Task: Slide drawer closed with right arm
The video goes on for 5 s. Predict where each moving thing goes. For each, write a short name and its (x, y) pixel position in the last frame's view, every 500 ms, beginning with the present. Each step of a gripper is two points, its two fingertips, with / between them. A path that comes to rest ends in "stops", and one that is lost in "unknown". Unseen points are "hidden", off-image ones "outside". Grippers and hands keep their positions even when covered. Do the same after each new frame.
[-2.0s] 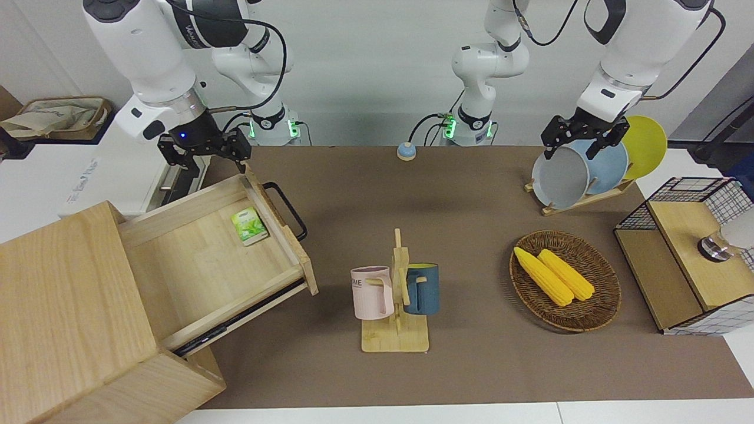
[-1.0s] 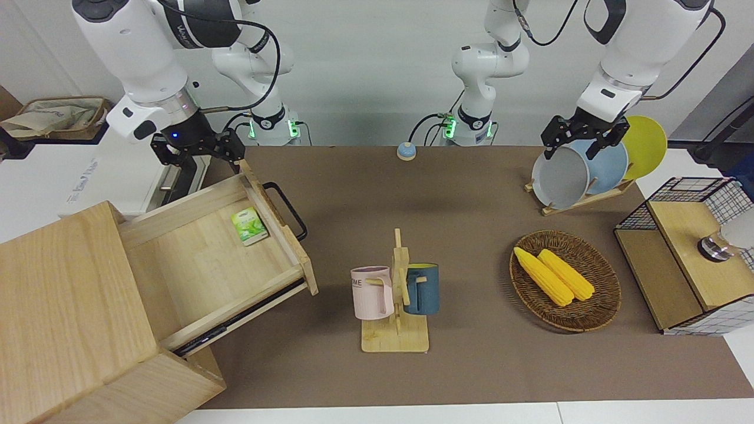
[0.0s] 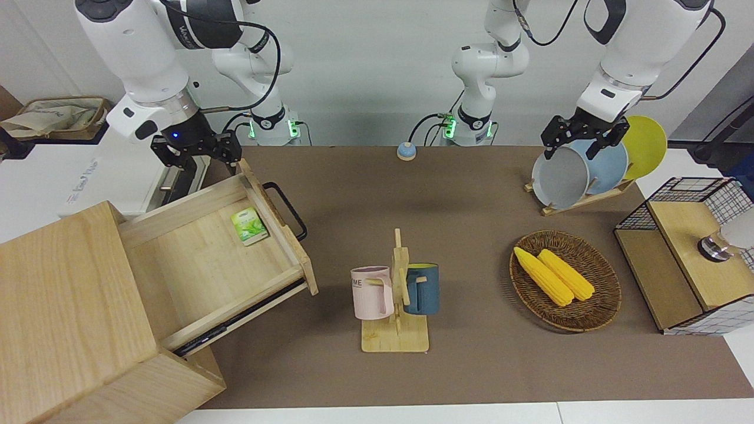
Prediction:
left gripper: (186, 172)/(233, 171) (193, 176)/(214, 175) (203, 175)/(213, 175) (214, 172)/(221, 172) (225, 168)/(230, 168) (308, 167)/(312, 167) (325, 186)/(330, 186) (324, 203)/(329, 203) (319, 218)/(323, 217) (307, 227)/(312, 226) (289, 236)/(294, 234)

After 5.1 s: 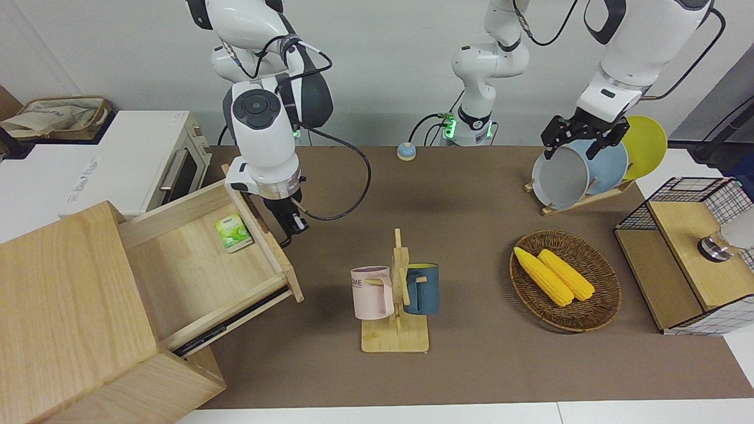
wooden drawer with black handle: (198, 265) (174, 278) (150, 290) (135, 298) (117, 307) (112, 311) (93, 320) stops
small green packet: (234, 233) (209, 245) (183, 257) (168, 264) (148, 273) (147, 274) hidden hidden hidden hidden hidden
left gripper: (286, 237)/(291, 236) (261, 248)/(266, 247) (238, 257)/(243, 256) (225, 259)/(230, 258) (207, 263)/(212, 261) (202, 263)/(207, 262) (184, 265)/(188, 264) (187, 265)/(192, 264) (215, 261)/(220, 260) (255, 233)/(260, 233) (246, 215)/(251, 215)

